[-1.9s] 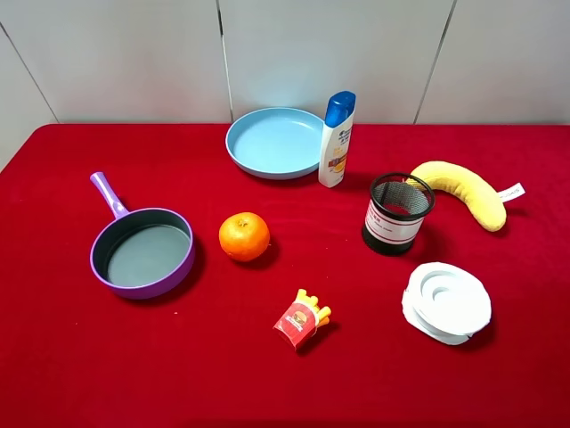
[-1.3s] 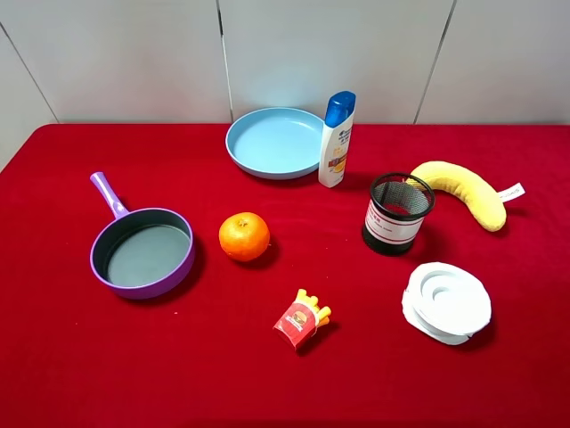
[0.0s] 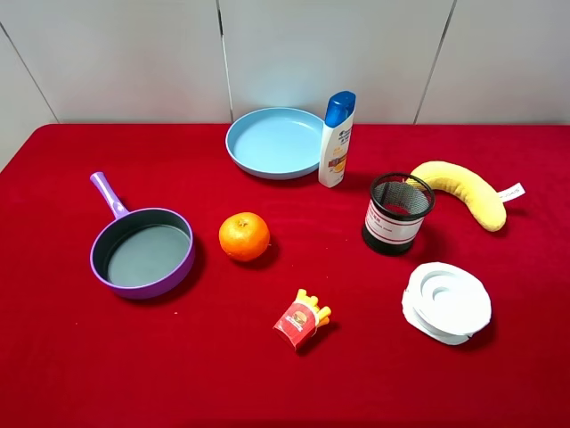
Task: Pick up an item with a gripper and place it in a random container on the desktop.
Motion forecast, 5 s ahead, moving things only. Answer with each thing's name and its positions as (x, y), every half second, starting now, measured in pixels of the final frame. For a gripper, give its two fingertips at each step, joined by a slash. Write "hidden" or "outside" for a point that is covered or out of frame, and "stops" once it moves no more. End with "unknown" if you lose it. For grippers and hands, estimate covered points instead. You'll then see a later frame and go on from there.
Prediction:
black robot gripper: outside outside outside outside (409, 216)/(435, 182) (347, 264)/(403, 196) (315, 288)/(364, 231) (304, 309)/(350, 254) (296, 322)/(341, 269) (288, 336)/(331, 284) (282, 347)/(325, 295)

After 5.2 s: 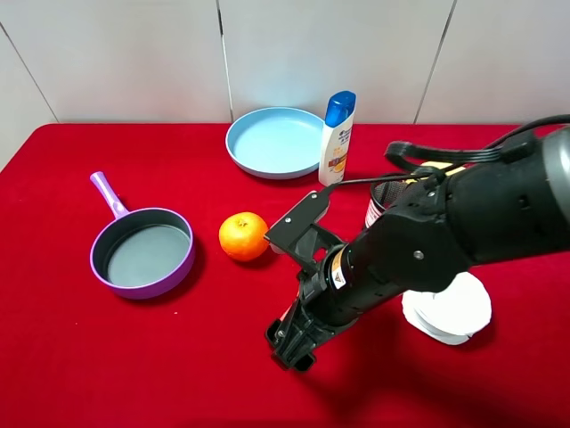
toy french fries in red carton: (302, 319) (302, 319) (302, 319) (302, 319) (302, 319) (302, 318) (303, 313) (303, 307) (302, 297) (282, 249) (253, 196)
black robot gripper: (280, 350)/(322, 299) (281, 355)/(322, 303) (281, 355)/(322, 303) (283, 355)/(322, 304) (285, 351)/(321, 305) (289, 343)/(316, 309) (291, 334)/(314, 306) (291, 327)/(314, 298) (290, 317)/(314, 288) (271, 268)/(294, 239) (243, 212)/(265, 183)

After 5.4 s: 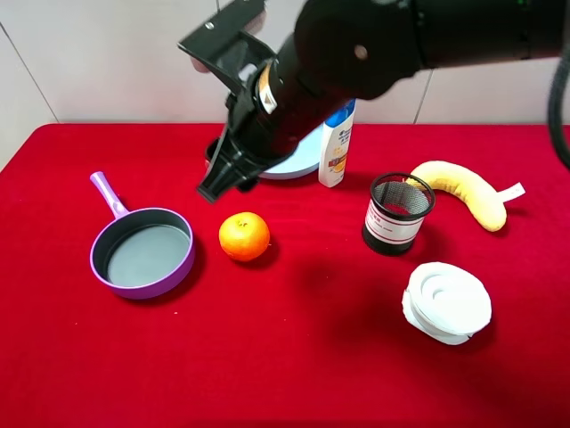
toy french fries in red carton: (232, 157) (172, 172) hidden hidden hidden hidden (148, 252) stops
black robot gripper: (223, 171)/(244, 143) (165, 187)/(182, 157) (117, 217)/(131, 187) (124, 245)/(135, 215) (138, 264)/(147, 236) (143, 270)/(151, 240) (138, 280)/(155, 229) (137, 281)/(156, 228) (136, 278)/(154, 225) (135, 269)/(153, 215) (152, 265)/(172, 207)

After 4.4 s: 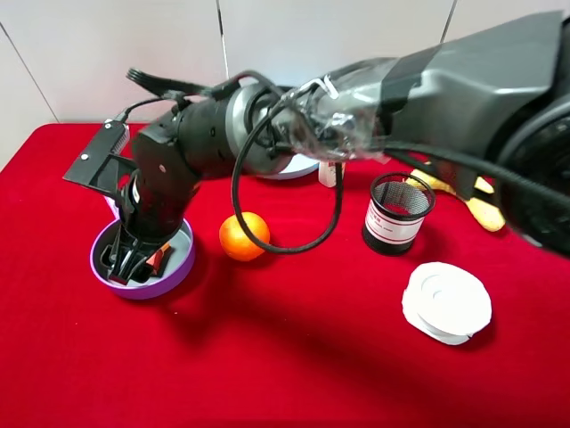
black robot gripper: (134, 272)/(151, 218) (141, 263)/(160, 207) (181, 270)/(202, 207) (250, 296)/(275, 222) (313, 315)/(346, 228) (376, 304)/(421, 211) (454, 280)/(514, 201) (519, 273)/(550, 239) outside outside outside

